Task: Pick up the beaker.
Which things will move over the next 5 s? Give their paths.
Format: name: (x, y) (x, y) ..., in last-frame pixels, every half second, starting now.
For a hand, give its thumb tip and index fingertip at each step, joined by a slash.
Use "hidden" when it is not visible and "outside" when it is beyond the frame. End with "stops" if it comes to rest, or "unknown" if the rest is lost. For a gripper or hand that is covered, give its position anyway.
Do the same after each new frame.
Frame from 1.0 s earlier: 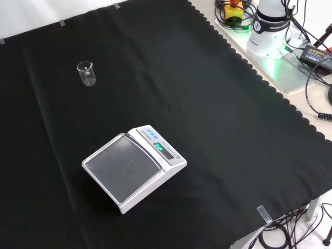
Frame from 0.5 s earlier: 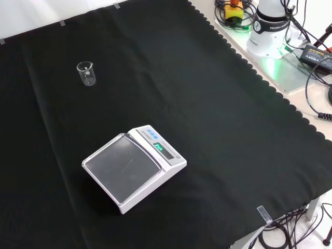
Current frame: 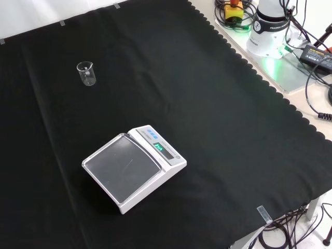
white robot hand: outside outside (115, 22)/(77, 7) (84, 36)/(50, 24) (88, 39)/(58, 30) (94, 49)/(63, 41) (95, 60)/(65, 52) (95, 69)/(65, 62) (95, 75)/(66, 68) (95, 76)/(66, 69) (97, 76)/(71, 69)

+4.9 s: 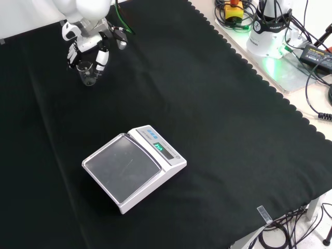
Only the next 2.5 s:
clear glass beaker: (87, 74) (88, 73) (90, 73) (89, 68) (88, 50) (87, 25)
white robot hand: (97, 76)/(70, 69) (98, 75)/(73, 67) (99, 75)/(76, 65) (100, 69)/(76, 59) (100, 52)/(75, 42) (101, 26)/(74, 17)

